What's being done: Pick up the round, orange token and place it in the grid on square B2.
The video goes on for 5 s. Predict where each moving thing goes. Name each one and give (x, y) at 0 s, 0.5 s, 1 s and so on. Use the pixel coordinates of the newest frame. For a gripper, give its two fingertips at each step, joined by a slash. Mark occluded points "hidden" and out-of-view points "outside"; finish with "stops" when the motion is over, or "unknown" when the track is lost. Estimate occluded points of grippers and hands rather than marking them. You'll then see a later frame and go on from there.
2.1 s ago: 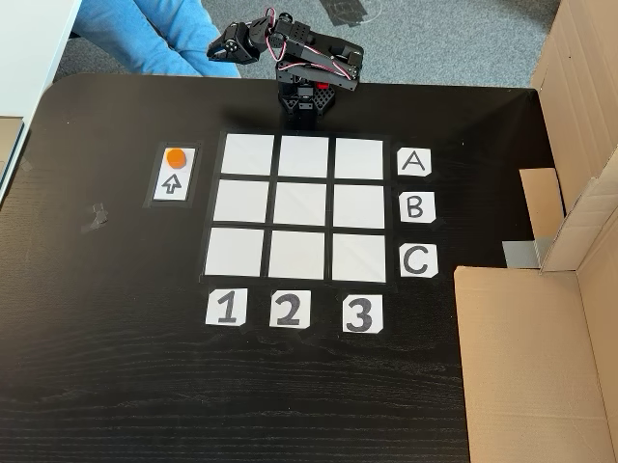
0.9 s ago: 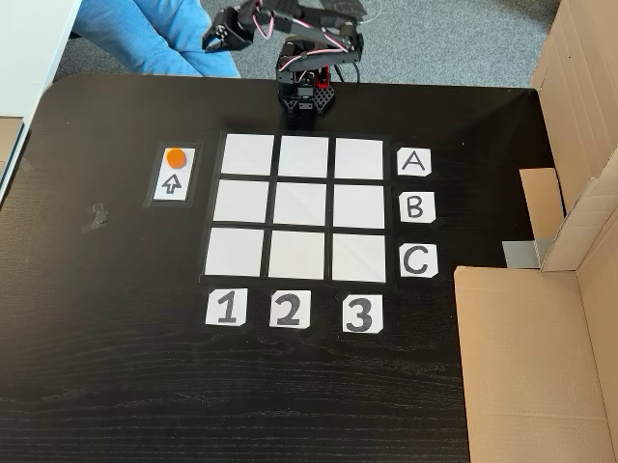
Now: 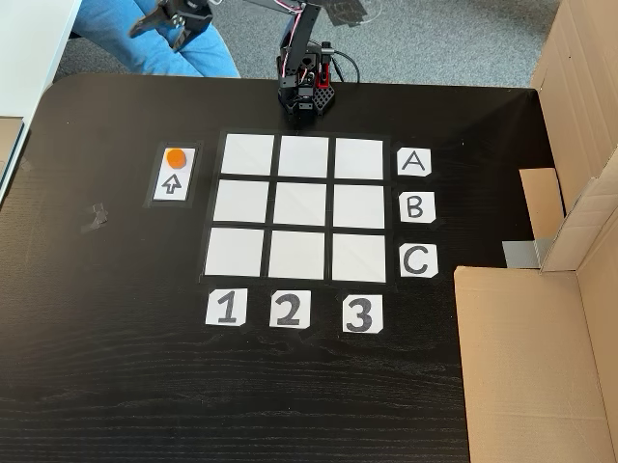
round orange token: (176, 158) (176, 158) (176, 158) (176, 158) (176, 158) (176, 158) (177, 157) (176, 149) (187, 138) (236, 141) (278, 157)
gripper: (174, 50)/(131, 43) (180, 82)/(129, 93) (186, 104)/(139, 125) (187, 126)/(143, 152) (187, 139)/(143, 168) (188, 147)/(145, 177) (186, 155)/(157, 175) (187, 156)/(177, 163) (184, 138)/(174, 143) (248, 146)/(244, 153) (287, 161)/(286, 169)

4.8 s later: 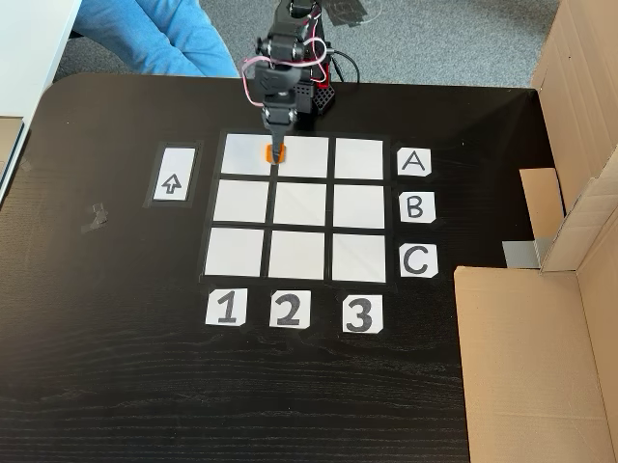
round orange token: (275, 152) (282, 165) (289, 178) (294, 187) (293, 191) stops
gripper: (278, 154)/(277, 162) (292, 170)/(290, 180) (297, 180)/(295, 191) (297, 182)/(295, 194) (297, 191)/(294, 202) (298, 183)/(290, 215) (276, 164)/(254, 199) (217, 127)/(203, 125) (205, 70)/(205, 70) (207, 63)/(207, 63) (207, 63)/(207, 63)

